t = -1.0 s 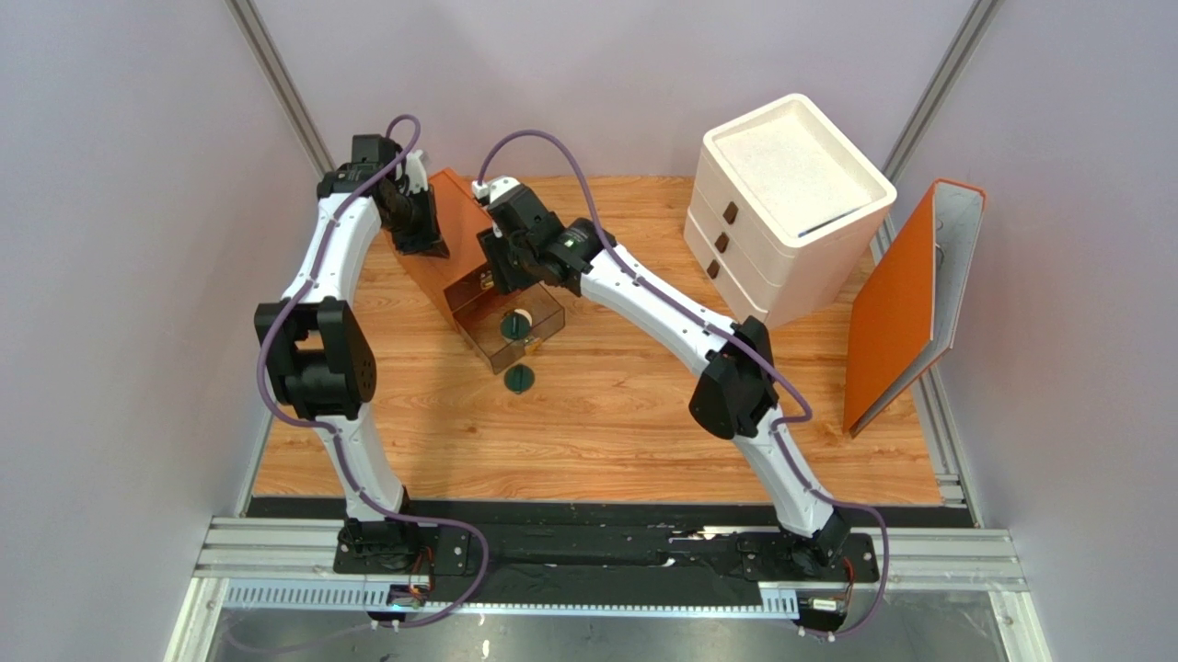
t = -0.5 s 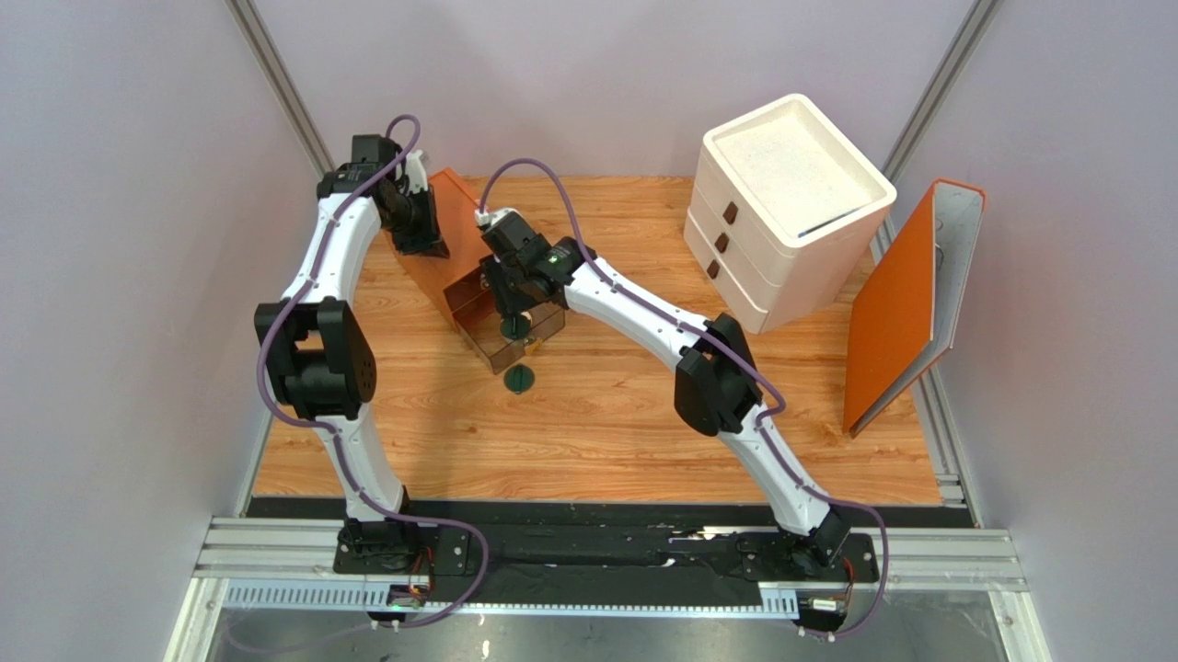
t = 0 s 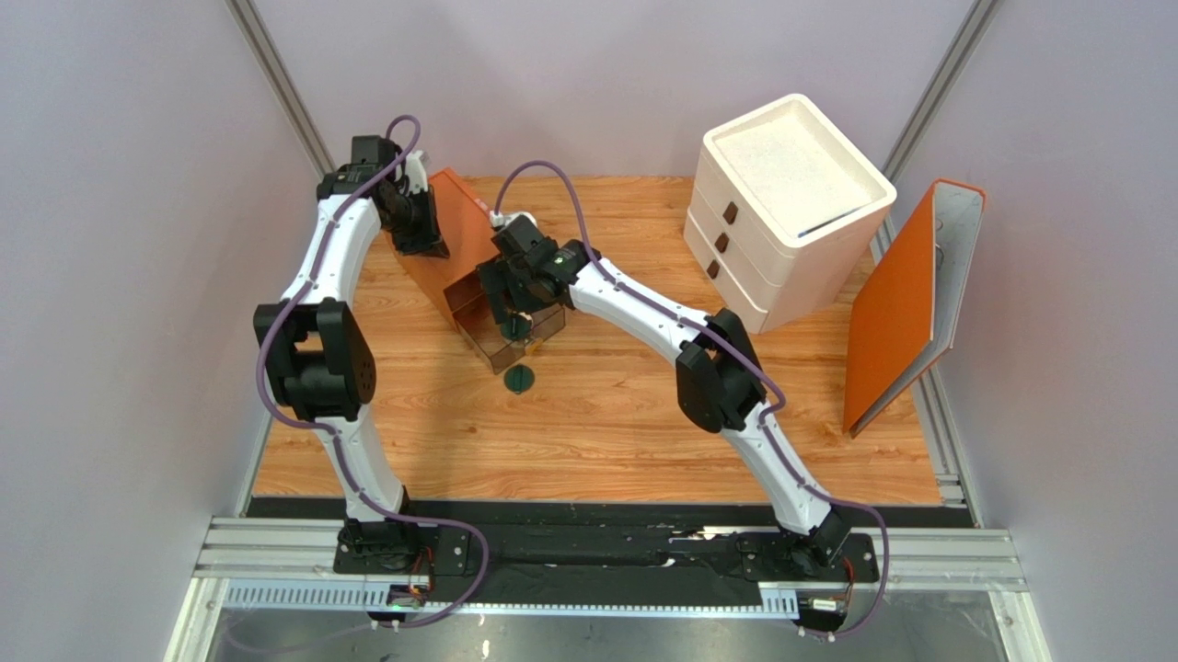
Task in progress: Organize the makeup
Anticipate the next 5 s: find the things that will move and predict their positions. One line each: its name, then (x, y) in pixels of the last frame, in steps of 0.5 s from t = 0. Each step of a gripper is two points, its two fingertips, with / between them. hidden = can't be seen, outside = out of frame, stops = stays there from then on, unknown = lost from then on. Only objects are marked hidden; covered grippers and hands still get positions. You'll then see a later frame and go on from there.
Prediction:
dark green round compact: (519, 379) hidden hidden (513, 381) (518, 356) (512, 326) hidden (482, 333) (482, 333) hidden hidden
clear drawer with gold handle: (510, 322) (510, 322) (510, 322) (510, 322) (510, 322) (510, 322) (510, 322) (510, 322) (508, 320) (489, 301) (483, 295)
robot's right gripper: (502, 314)/(548, 297) (516, 356)/(559, 333) (505, 391)/(544, 370) (520, 372)/(521, 372) (540, 368)/(541, 367) (495, 302)/(495, 301) (484, 317)/(520, 303) (572, 295)/(573, 296) (557, 335)/(558, 335) (521, 302)/(521, 302) (507, 296)/(507, 297)

